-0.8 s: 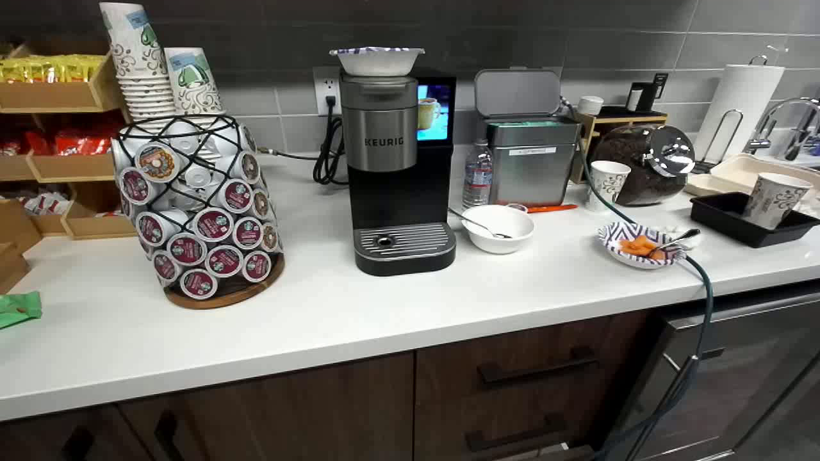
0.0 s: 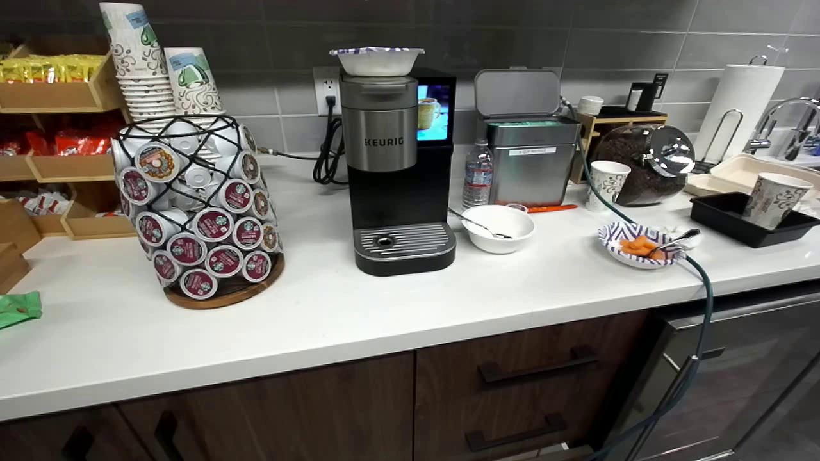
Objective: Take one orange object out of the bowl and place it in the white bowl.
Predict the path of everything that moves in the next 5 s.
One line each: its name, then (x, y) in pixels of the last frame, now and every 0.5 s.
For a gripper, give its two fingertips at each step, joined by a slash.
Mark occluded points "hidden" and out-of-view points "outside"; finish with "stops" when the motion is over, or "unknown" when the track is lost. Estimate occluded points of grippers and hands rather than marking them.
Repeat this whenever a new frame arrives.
gripper: outside outside outside outside outside outside (810, 168)/(771, 175) (739, 186)/(688, 189) (717, 203)/(666, 205) (686, 211)/(632, 204) (672, 228)/(624, 221)

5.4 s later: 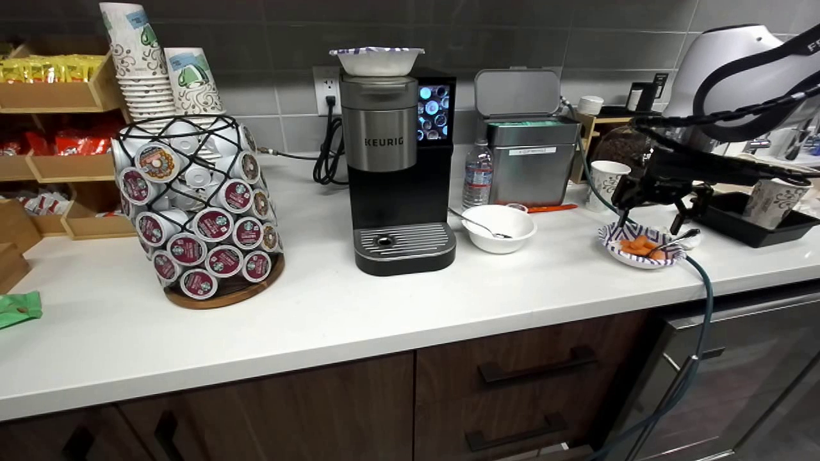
orange carrot piece: (642, 243) (639, 243) (637, 238) (638, 218) (616, 184) (579, 162) (550, 158) (523, 158) (519, 202) (516, 237) (516, 237)
gripper: (671, 232)/(623, 226) (649, 244)/(625, 241) (642, 248)/(620, 244) (633, 233)/(630, 232) (610, 200)/(607, 200) (566, 176)/(563, 176) (550, 168)/(547, 168) (508, 171)/(506, 171) (500, 186)/(497, 186) (517, 186)/(492, 186) (579, 174)/(540, 185)

